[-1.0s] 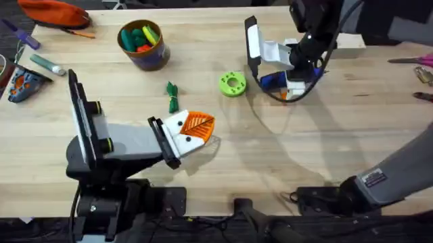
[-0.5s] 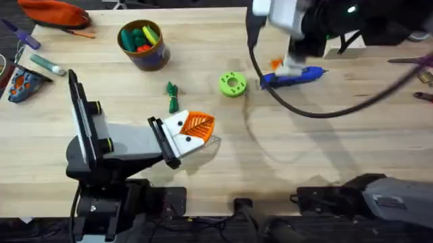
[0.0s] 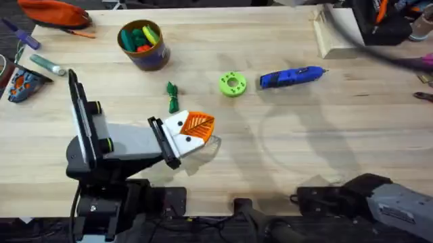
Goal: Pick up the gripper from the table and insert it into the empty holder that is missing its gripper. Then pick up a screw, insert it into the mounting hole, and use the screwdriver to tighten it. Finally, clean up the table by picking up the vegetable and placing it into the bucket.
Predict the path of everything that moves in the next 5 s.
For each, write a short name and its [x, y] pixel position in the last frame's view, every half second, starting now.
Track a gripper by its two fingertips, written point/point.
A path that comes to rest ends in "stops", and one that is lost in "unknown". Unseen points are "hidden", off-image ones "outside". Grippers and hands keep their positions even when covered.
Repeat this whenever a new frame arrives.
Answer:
left gripper: [214, 117]/[214, 119] [214, 117]/[214, 119] [214, 117]/[214, 119] [204, 101]/[225, 136] [193, 95]/[220, 127] [151, 76]/[196, 98] [129, 71]/[175, 77] [131, 87]/[172, 87] [143, 100]/[179, 96] [156, 104]/[188, 99] [166, 102]/[180, 100]

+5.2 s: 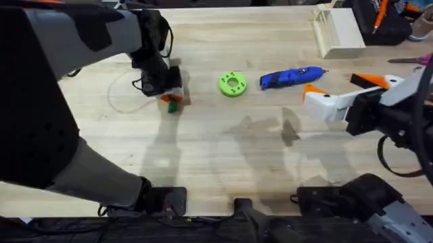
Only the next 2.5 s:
green toy vegetable bundle: [173, 97] [156, 55] [139, 34] [141, 34] stops
left gripper: [169, 101]/[175, 101] [152, 57]/[157, 55] [135, 29]/[141, 28] [135, 33]/[145, 31] [122, 27]/[156, 23] [135, 13]/[172, 15]

